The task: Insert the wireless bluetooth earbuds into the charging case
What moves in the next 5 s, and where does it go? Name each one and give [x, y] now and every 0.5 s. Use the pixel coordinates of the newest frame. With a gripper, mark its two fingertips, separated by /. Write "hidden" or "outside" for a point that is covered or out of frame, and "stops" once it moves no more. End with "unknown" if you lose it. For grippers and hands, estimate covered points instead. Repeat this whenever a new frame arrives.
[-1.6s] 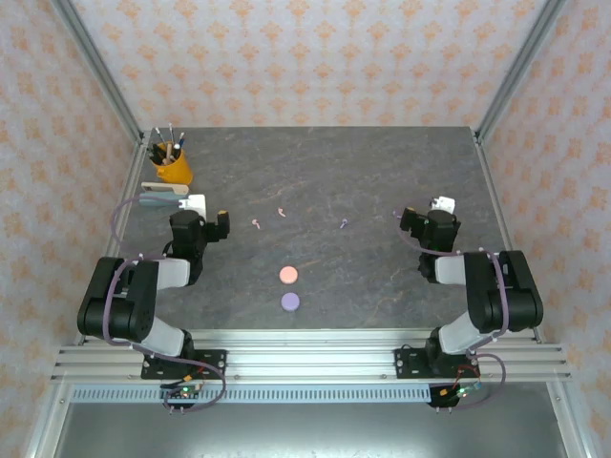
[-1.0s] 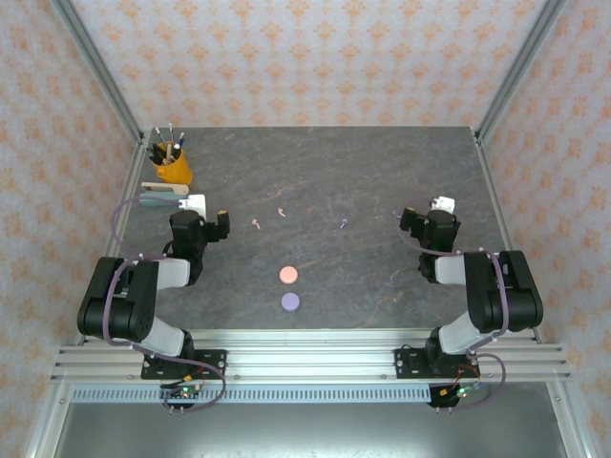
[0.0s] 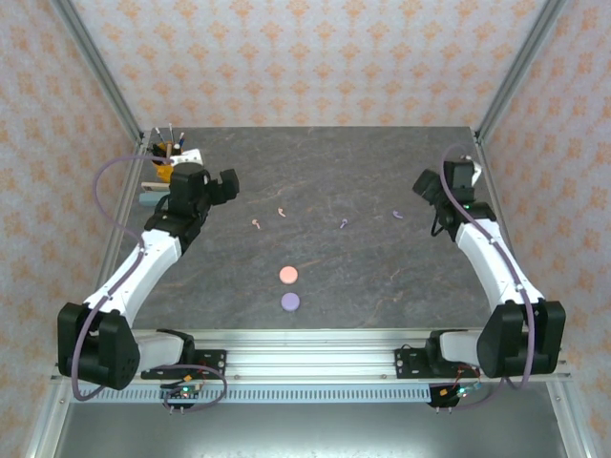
purple charging case: [290, 302] [290, 302] [290, 302] [290, 302] [290, 302] [290, 302] [290, 302] hidden [357, 268] [355, 269] [358, 262]
robot's left gripper: [193, 182]/[227, 174] [216, 218]/[248, 203] [213, 223]/[245, 208] [188, 223]/[218, 203] [188, 227]/[218, 208] [189, 228]/[219, 209] [190, 228]/[220, 208] [198, 226]/[226, 207] [229, 227]/[259, 211] [261, 230]/[289, 213] [272, 245]/[297, 228]
robot's right gripper: [428, 181]/[455, 198] [365, 246]/[392, 256] [305, 273]/[335, 277] [283, 288]/[313, 291] [282, 297]/[309, 299] [280, 299]/[303, 301] [287, 299]/[304, 301] [325, 287]/[342, 291] [352, 262]/[369, 268] [350, 264]/[366, 270] [354, 258]/[369, 265]

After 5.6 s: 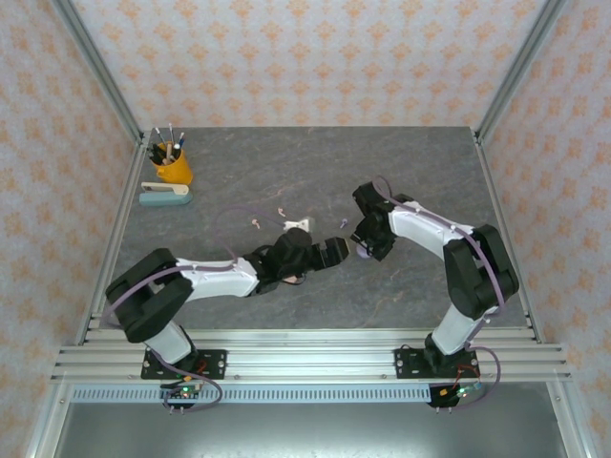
purple charging case: [365, 250] [364, 246] [361, 245] [358, 244] [358, 244] [357, 244] [356, 244] [346, 228] [340, 223] [336, 223] [335, 221]
robot's left gripper: [320, 255]/[345, 247] [334, 256]/[357, 250] [339, 253]/[357, 248] [344, 250]/[358, 245] [349, 245]/[360, 240] [352, 244]/[360, 241] [354, 243]/[358, 241] [347, 233]/[351, 232] [330, 220]/[334, 219] stops
robot's right gripper: [361, 243]/[374, 254] [360, 239]/[373, 250] [357, 237]/[369, 249] [353, 235]/[364, 248] [353, 237]/[364, 249] [353, 237]/[364, 250] [352, 233]/[366, 250] [381, 206]/[398, 229] [363, 218]/[378, 230] [352, 220]/[364, 229] [342, 222]/[355, 231]

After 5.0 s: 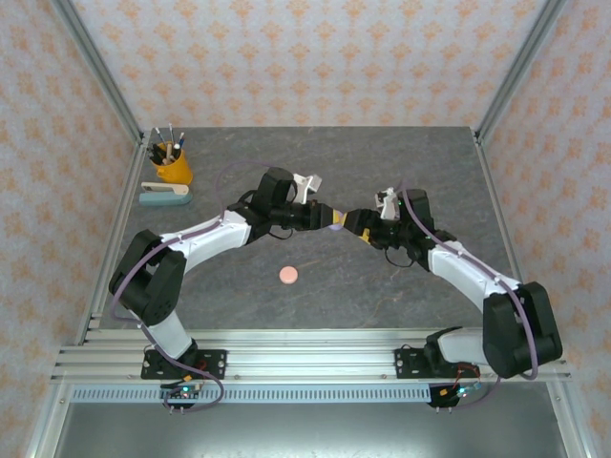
purple charging case: [335, 221] [336, 218] [341, 214] [344, 212] [345, 216] [345, 213] [348, 215] [348, 215] [349, 215] stops
robot's left gripper: [333, 219]/[337, 219] [333, 213]/[337, 212] [338, 212]/[341, 212] [342, 211]/[345, 210] [342, 213]/[346, 213] [344, 210]/[347, 210] [347, 213]/[350, 213] [347, 214]/[350, 214] [348, 214]/[351, 213] [347, 214]/[354, 214] [332, 206]/[349, 205]
robot's right gripper: [342, 222]/[355, 231] [343, 226]/[356, 235] [352, 219]/[363, 225] [352, 224]/[361, 229] [353, 218]/[361, 222] [351, 219]/[359, 223] [352, 220]/[359, 223] [353, 219]/[357, 221] [353, 218]/[355, 220] [355, 219]/[355, 219] [361, 217]/[361, 217]

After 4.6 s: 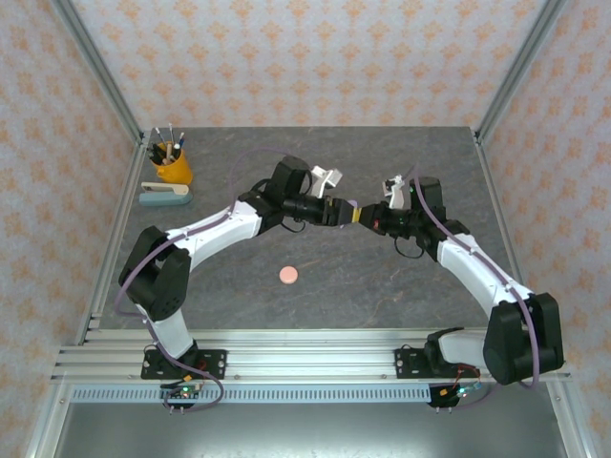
purple charging case: [350, 211] [354, 215] [363, 213] [370, 205] [370, 204] [357, 211] [346, 217] [344, 219] [340, 214] stops
robot's left gripper: [348, 217]/[358, 217] [323, 201]/[341, 201] [290, 196]/[321, 201] [276, 195]/[308, 202] [291, 188]/[320, 200] [304, 186]/[327, 198] [317, 207]/[331, 216] [322, 217]/[331, 224] [327, 218]/[333, 222] stops
robot's right gripper: [356, 217]/[356, 217] [363, 220]/[363, 220] [372, 219]/[372, 219] [383, 209]/[383, 209] [383, 207]/[383, 207] [372, 212]/[372, 212] [355, 215]/[356, 215] [356, 213]/[356, 213] [351, 208]/[351, 208] [346, 210]/[347, 210] [347, 210]/[347, 210]

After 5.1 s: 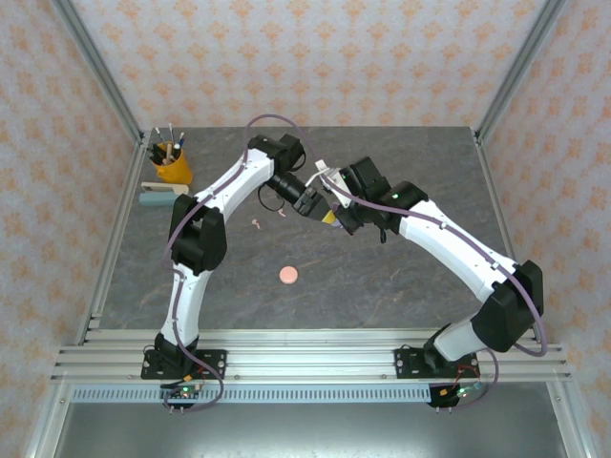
purple charging case: [336, 216] [336, 216] [335, 215] [334, 214] [335, 212] [335, 210] [329, 204] [339, 201] [335, 196] [331, 191] [327, 187]
robot's left gripper: [330, 220]/[333, 222] [332, 222]/[333, 222] [332, 221]/[333, 222] [332, 221]/[332, 222] [331, 218]/[330, 219] [331, 217]/[331, 218] [326, 212]/[328, 213] [336, 206]/[339, 209] [327, 205]/[331, 208] [332, 194]/[336, 198] [327, 191]/[331, 195]
robot's right gripper: [346, 210]/[347, 210] [345, 210]/[346, 210] [344, 210]/[345, 210] [345, 209]/[345, 209] [344, 207]/[353, 200] [360, 183]/[375, 177] [366, 188]/[382, 186] [397, 198]/[413, 203] [398, 205]/[412, 213] [377, 208]/[388, 217] [360, 203]/[371, 211]

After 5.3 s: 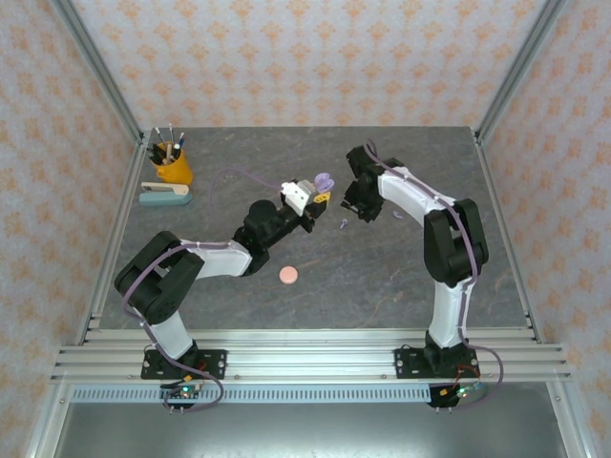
purple earbud: [344, 223] [344, 223] [344, 223] [343, 223] [342, 222] [347, 230] [354, 239] [360, 246] stops
robot's right gripper: [350, 209]/[361, 216] [340, 215]/[350, 221] [340, 218]/[350, 223] [341, 220]/[349, 224] [343, 221]/[346, 223] [350, 227]/[353, 228] [356, 234]/[358, 235] [359, 243]/[366, 245] [356, 234]/[368, 238] [356, 240]/[367, 244] [356, 243]/[366, 246]

